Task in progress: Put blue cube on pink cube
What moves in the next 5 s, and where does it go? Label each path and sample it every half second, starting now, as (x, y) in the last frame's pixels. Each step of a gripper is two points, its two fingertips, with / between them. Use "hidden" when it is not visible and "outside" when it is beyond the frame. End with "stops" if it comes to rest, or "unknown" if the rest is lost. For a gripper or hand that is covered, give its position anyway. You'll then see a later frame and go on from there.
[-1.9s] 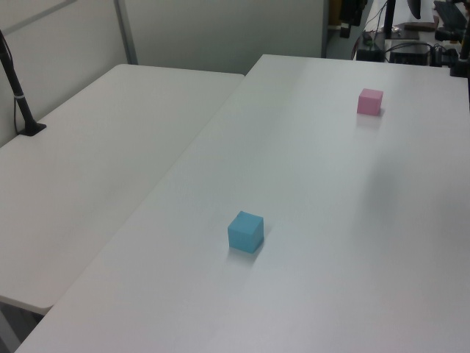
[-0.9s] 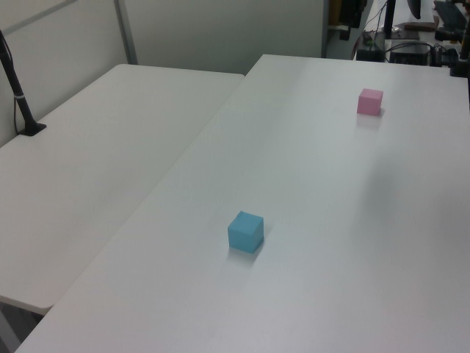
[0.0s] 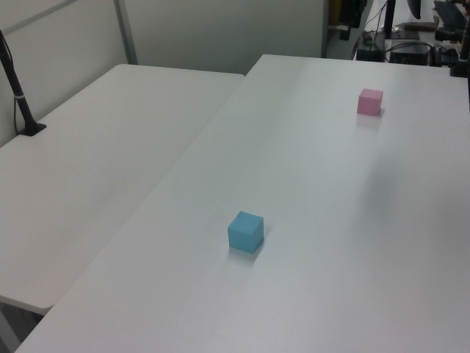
gripper: (355, 28)/(345, 40) (355, 28)/(345, 40) (354, 29)/(345, 41) (354, 34)/(345, 47) (353, 44)/(344, 57) (351, 57)/(339, 65) (314, 92)/(297, 98) (292, 133)/(272, 145) (284, 188)/(264, 209) (268, 192)/(245, 212) (263, 205)/(241, 227)

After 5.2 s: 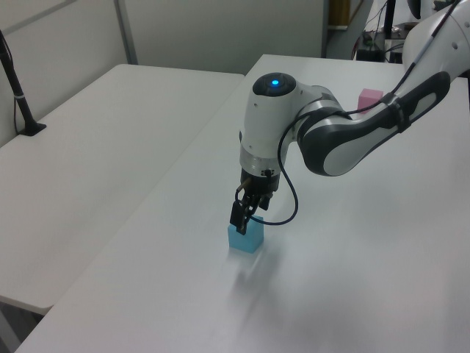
blue cube: (246, 232) (246, 231) (247, 230) (245, 224) (246, 170) (272, 87) (313, 38) (346, 22) (365, 34) (379, 52) (375, 67)
gripper: (263, 208)/(242, 231) (264, 213)/(243, 236) (263, 221)/(247, 241) (259, 223)/(246, 239) (260, 167)/(245, 181) (285, 83)/(271, 94) (326, 33)/(314, 41) (357, 19)/(350, 28) (385, 22)/(380, 30) (389, 52)/(383, 60) (385, 65)/(380, 73)

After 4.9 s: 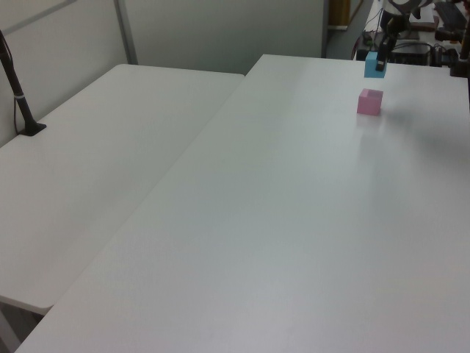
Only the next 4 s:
blue cube: (375, 65) (374, 76) (373, 85) stops
gripper: (385, 62)/(380, 70) (383, 73)/(379, 81) (383, 81)/(378, 89) (384, 77)/(377, 89) (388, 66)/(381, 78) (399, 13)/(386, 20) (373, 19)/(359, 27) (361, 23)/(351, 32) (362, 27)/(353, 37)

